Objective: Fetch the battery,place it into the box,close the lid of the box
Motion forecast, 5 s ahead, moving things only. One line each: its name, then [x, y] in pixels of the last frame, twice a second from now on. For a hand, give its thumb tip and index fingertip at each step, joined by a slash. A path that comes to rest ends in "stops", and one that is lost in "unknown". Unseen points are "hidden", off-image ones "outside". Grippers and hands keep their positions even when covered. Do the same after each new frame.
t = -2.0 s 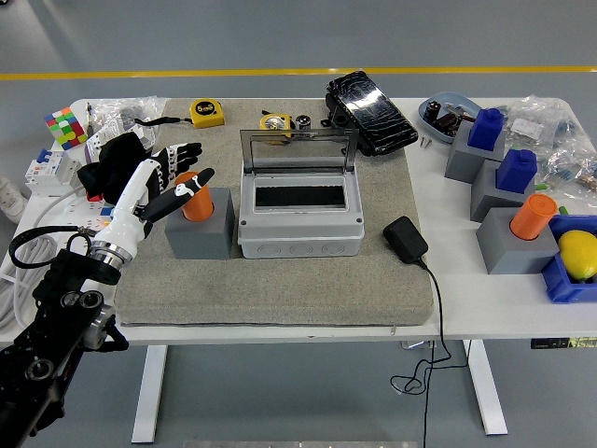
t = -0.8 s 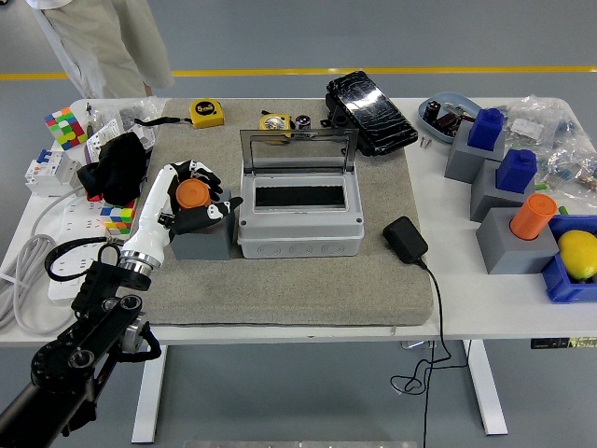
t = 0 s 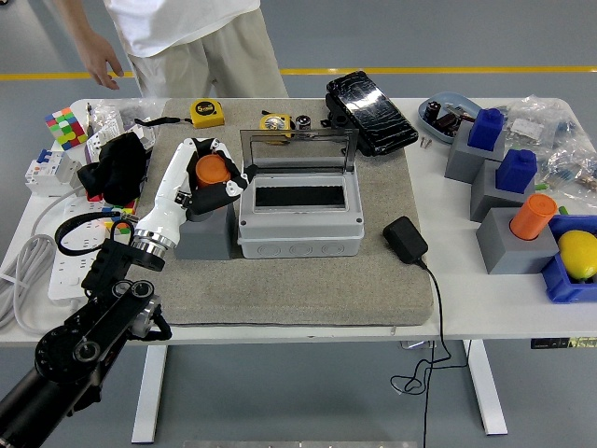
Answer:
orange cylindrical battery: [213, 179] [308, 184] [314, 185] [300, 192] [279, 198] hidden [280, 195] [286, 196] [300, 195] hidden hidden
white and black robot hand: [254, 169]/[241, 181] [349, 200]/[335, 183] [344, 211]/[340, 180] [342, 216]/[340, 180] [357, 212]/[354, 161] [392, 212]/[386, 155] [308, 208]/[296, 162] [299, 231]/[287, 188] [330, 249]/[320, 207] [391, 238]/[382, 197] [371, 148]/[360, 102]
human hand on the left: [121, 75]/[117, 89] [161, 56]/[159, 67] [188, 50]/[184, 59] [175, 58]/[172, 68] [174, 62]/[171, 72] [175, 64]/[173, 75] stops
human hand on the right: outside [360, 19]/[368, 28] [280, 128]/[291, 149] [280, 129]/[290, 152] [281, 132]/[290, 154] stops

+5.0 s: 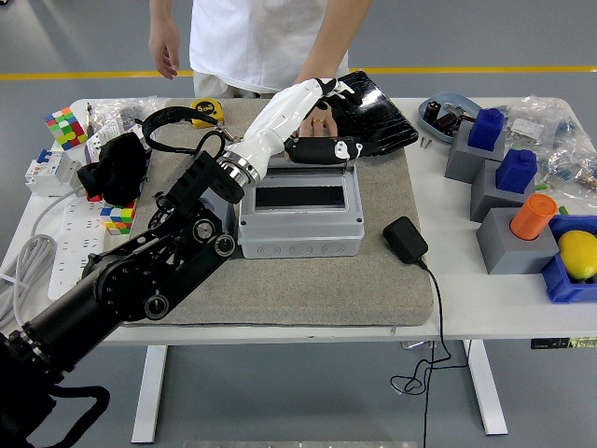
transparent hinged box lid: [298, 154] [298, 154] [297, 160] [299, 189] stops
white and black robot hand: [371, 148]/[360, 102] [356, 174]/[347, 132] [353, 196]/[347, 147] [356, 231]/[343, 189] [312, 163]/[298, 132] [201, 129]/[190, 112] [175, 121]/[166, 108] [167, 118]/[157, 106] [168, 118]/[157, 105] [164, 116]/[155, 105] [176, 119]/[165, 108]
human hand on the left: [177, 67]/[174, 77] [177, 67]/[174, 78] [176, 69]/[173, 79] [184, 51]/[180, 62] [140, 24]/[138, 33] outside outside outside outside outside outside
human hand on the right: [281, 133]/[289, 159] [281, 133]/[289, 159] [279, 133]/[288, 158] [280, 130]/[287, 159] [268, 116]/[287, 122] outside outside outside outside outside outside

